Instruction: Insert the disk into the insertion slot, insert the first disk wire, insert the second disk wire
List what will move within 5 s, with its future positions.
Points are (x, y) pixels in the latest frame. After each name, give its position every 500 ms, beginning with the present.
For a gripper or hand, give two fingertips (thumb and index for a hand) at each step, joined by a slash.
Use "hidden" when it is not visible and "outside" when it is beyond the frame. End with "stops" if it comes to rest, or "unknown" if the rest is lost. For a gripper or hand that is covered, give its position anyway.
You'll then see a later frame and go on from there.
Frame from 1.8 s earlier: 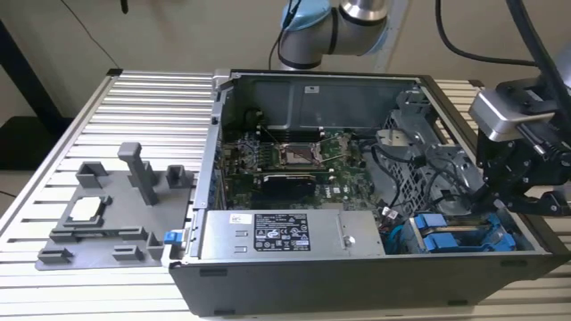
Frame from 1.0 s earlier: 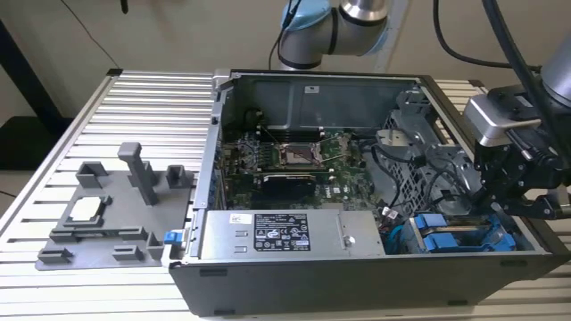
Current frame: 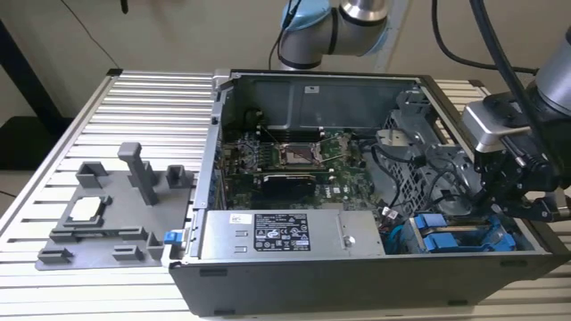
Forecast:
gripper: (482, 205)/(486, 211) (481, 206)/(485, 212) (479, 208)/(483, 214) (477, 207)/(481, 213) (476, 207)/(480, 213) (476, 208)/(480, 214) (475, 209)/(479, 214) (474, 210)/(478, 216) (472, 211)/(476, 218) (473, 207)/(480, 217) (479, 200)/(486, 211)

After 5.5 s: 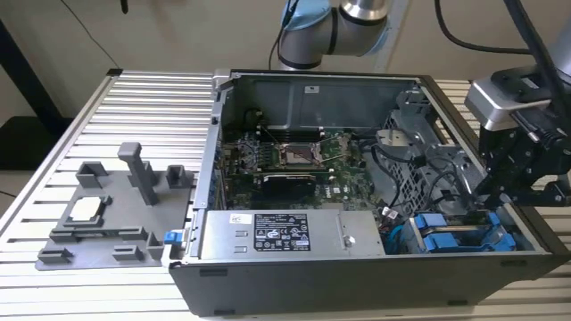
gripper: (486, 192)/(494, 203) (495, 182)/(503, 193) (502, 173)/(511, 185) (505, 170)/(514, 182) (505, 170)/(514, 181) (500, 165)/(509, 176) (492, 156)/(501, 167) (484, 149)/(492, 158) (475, 141)/(482, 151) (463, 137)/(470, 146) (452, 137)/(458, 146)

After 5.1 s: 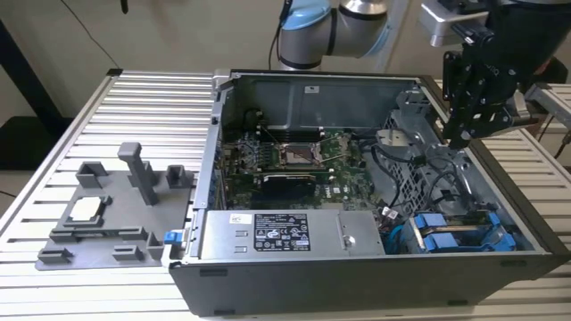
gripper: (449, 137)/(456, 146) (434, 136)/(443, 149) (420, 137)/(428, 150) (411, 139)/(419, 152) (409, 143)/(417, 155) (408, 147)/(417, 159) (409, 151)/(418, 163) (411, 154)/(420, 166) (413, 157)/(423, 169) stops

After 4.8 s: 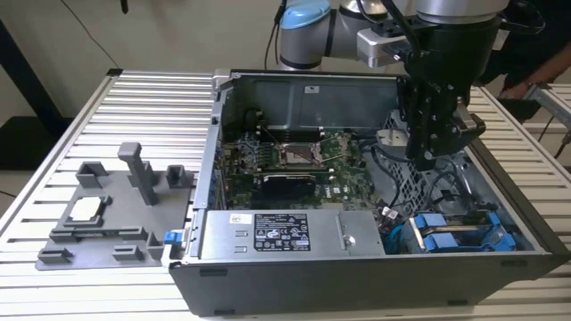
black disk cable with connector: (395, 164) (396, 164) (396, 165) (396, 165) (396, 165) (396, 165) (397, 166) (397, 166) (398, 166) (402, 168) (410, 171)
bystander's hand: (503, 94)/(500, 98) (530, 73)/(529, 79) (558, 54)/(558, 60) outside outside outside outside outside outside outside outside
gripper: (414, 156)/(424, 168) (416, 159)/(423, 166) (418, 160)/(421, 165) (418, 161)/(421, 164) (420, 163)/(422, 166) (419, 163)/(423, 168) (420, 163)/(423, 167) (420, 164)/(423, 167) (420, 164)/(423, 167) (425, 169)/(428, 172) (433, 177)/(436, 180)

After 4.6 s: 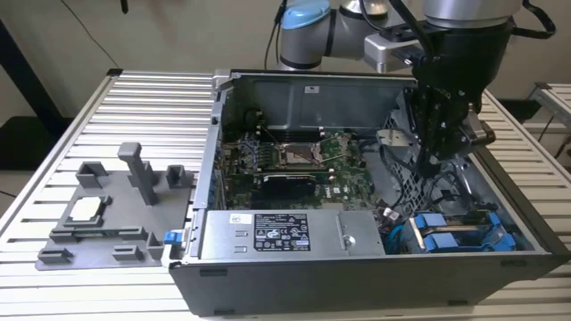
black disk cable with connector: (402, 169) (411, 172) (419, 175) (425, 179) (431, 183) (436, 187) (439, 188) (439, 187) (434, 182) (429, 178) (426, 175)
gripper: (427, 171)/(429, 174) (435, 178)/(438, 181) (444, 188)/(447, 191) (454, 200)/(457, 203) (465, 211)/(468, 215) (478, 221)/(481, 225) (481, 222)/(484, 226) (478, 219)/(481, 223) (470, 207)/(473, 211) (463, 196)/(466, 200) (458, 187)/(461, 191)

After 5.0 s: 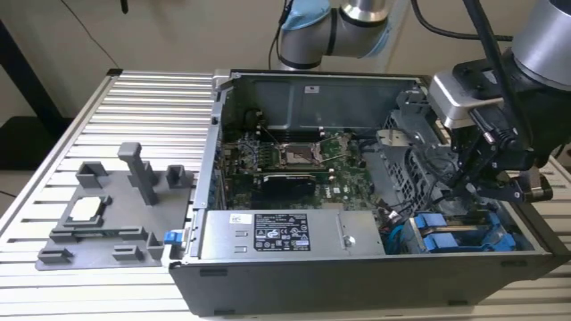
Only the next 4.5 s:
black disk cable with connector: (426, 175) (425, 174) (425, 174) (427, 176) (429, 177) (430, 178) (432, 179) stops
gripper: (458, 187)/(461, 191) (453, 187)/(455, 191) (455, 188)/(457, 192) (462, 192)/(464, 196) (464, 196)/(467, 201) (465, 198)/(467, 202) (465, 200)/(467, 204) (465, 201)/(467, 205) stops

